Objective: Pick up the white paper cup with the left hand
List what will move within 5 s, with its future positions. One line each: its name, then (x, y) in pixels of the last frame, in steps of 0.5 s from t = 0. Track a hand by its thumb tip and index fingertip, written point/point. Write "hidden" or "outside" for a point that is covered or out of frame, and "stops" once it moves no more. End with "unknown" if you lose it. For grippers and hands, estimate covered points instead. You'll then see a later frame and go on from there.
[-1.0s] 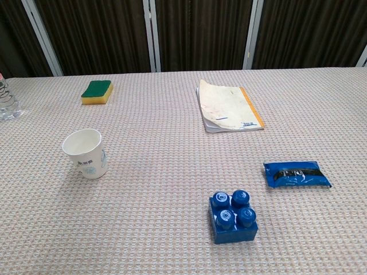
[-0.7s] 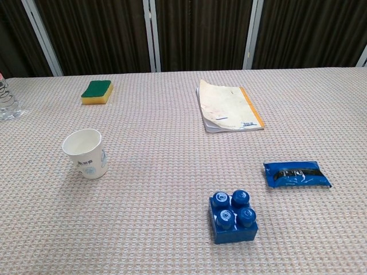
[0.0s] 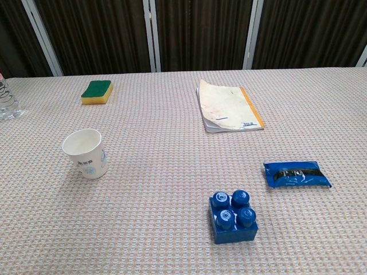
white paper cup: (86, 154) (86, 154) (86, 154) (86, 153) (87, 153) (101, 143) (84, 154) (67, 159) (67, 159) (74, 155) (103, 146)
left robot hand: outside outside (48, 152)/(68, 98) (73, 160)/(91, 117) (81, 164)/(95, 129) (97, 147)/(102, 121) (80, 164)/(85, 133) (70, 170)/(86, 119) (76, 177)/(90, 145) (88, 168)/(94, 141) (118, 154)/(118, 126)

